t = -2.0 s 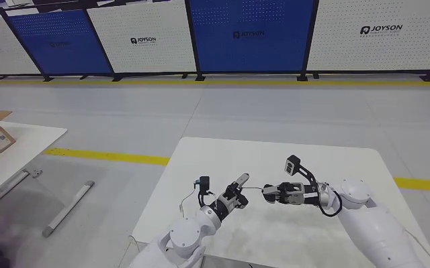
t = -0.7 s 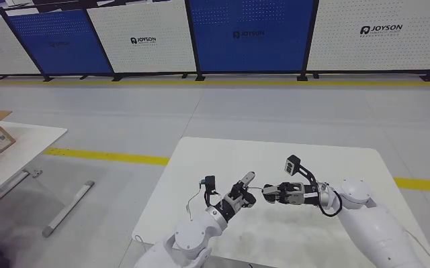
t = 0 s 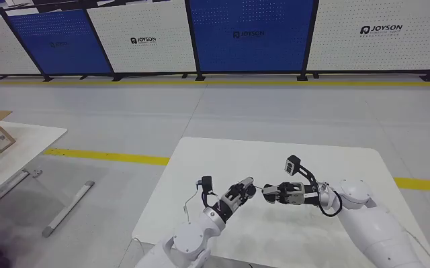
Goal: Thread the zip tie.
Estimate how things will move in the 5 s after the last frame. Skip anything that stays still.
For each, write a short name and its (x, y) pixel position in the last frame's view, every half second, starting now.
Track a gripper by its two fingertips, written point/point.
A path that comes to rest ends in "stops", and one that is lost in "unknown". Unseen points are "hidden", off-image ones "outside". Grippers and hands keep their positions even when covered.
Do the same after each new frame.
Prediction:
black zip tie: (253, 186) (253, 183) (253, 184) (253, 182) (251, 184) (252, 187) (251, 185) (243, 173) (235, 164) (238, 174) (241, 183)
robot's left gripper: (251, 183)/(252, 175) (253, 180)/(253, 180) (253, 182)/(254, 177) (253, 180)/(253, 180) (249, 181)/(249, 181) (250, 184)/(250, 184) (248, 180)/(248, 180) (243, 172)/(243, 172) (229, 159)/(229, 159) (234, 165)/(234, 165) (238, 181)/(238, 180)
robot's right gripper: (262, 191)/(262, 191) (262, 191)/(262, 191) (262, 191)/(262, 191) (261, 190)/(261, 191) (287, 174)/(277, 193) (290, 172)/(278, 196) stops

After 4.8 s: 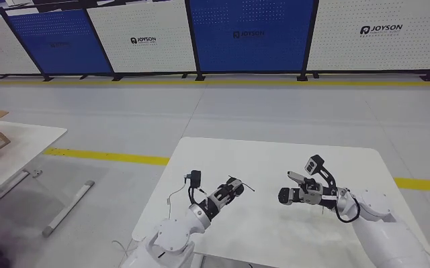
black zip tie: (242, 183) (239, 183) (240, 180) (241, 177) (243, 174) (244, 179) (246, 184) (247, 186) (248, 184) (251, 178) (251, 177)
robot's left gripper: (240, 179)/(241, 179) (238, 180)/(238, 180) (239, 183)/(239, 183) (239, 168)/(239, 168) (241, 170)/(240, 170) (239, 165)/(238, 165) (248, 180)/(248, 180) (244, 185)/(245, 184) (248, 169)/(248, 169) (249, 169)/(248, 169) (248, 176)/(248, 176)
robot's right gripper: (290, 172)/(278, 196) (290, 172)/(278, 196) (290, 172)/(278, 196) (290, 172)/(278, 196) (290, 172)/(278, 196) (290, 172)/(278, 196) (290, 172)/(278, 196) (290, 172)/(278, 196) (290, 172)/(278, 196) (288, 173)/(278, 195) (293, 172)/(293, 191)

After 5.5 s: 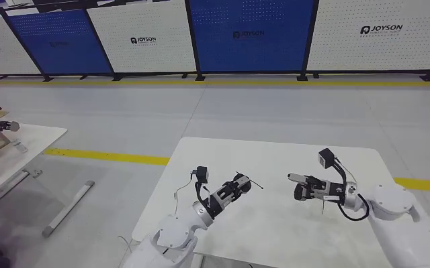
robot's right gripper: (290, 175)/(294, 192) (307, 175)/(336, 191) (306, 175)/(336, 191) (308, 178)/(340, 195) (305, 186)/(338, 194) (305, 190)/(336, 196) (306, 191)/(336, 199) (313, 194)/(332, 200) (313, 194)/(335, 202) (314, 197)/(335, 204) (316, 198)/(333, 204)

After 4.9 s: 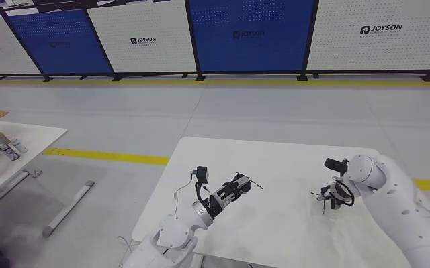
black zip tie: (249, 180) (249, 180) (249, 180) (249, 180) (249, 180) (249, 180) (249, 180) (249, 180) (249, 180) (249, 180) (263, 190)
black zip tie: (325, 202) (325, 202) (325, 202) (325, 199) (326, 193) (327, 187) (328, 180) (328, 180) (331, 181) (327, 185) (327, 185)
robot's left gripper: (248, 176)/(248, 176) (248, 176)/(248, 176) (248, 176)/(248, 176) (248, 176)/(248, 176) (248, 176)/(248, 176) (248, 176)/(248, 176) (248, 176)/(248, 176) (248, 176)/(248, 176) (248, 176)/(248, 176) (248, 176)/(248, 176) (262, 186)/(262, 186)
robot's right gripper: (316, 198)/(333, 204) (317, 199)/(330, 204) (321, 202)/(324, 203) (322, 201)/(323, 201) (327, 195)/(327, 195) (328, 195)/(328, 195) (327, 180)/(327, 180) (327, 180)/(327, 180) (328, 180)/(328, 180) (324, 184)/(324, 184) (324, 184)/(324, 184)

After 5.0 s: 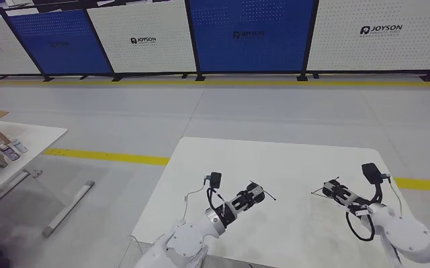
black zip tie: (327, 185) (327, 185) (327, 185) (324, 183) (312, 187) (298, 192) (289, 195) (287, 195) stops
robot's right gripper: (324, 184)/(324, 184) (324, 184)/(324, 184) (324, 184)/(324, 184) (323, 183)/(323, 183) (299, 191)/(299, 191) (294, 191)/(294, 192) (287, 192)/(287, 192) (285, 193)/(285, 193) stops

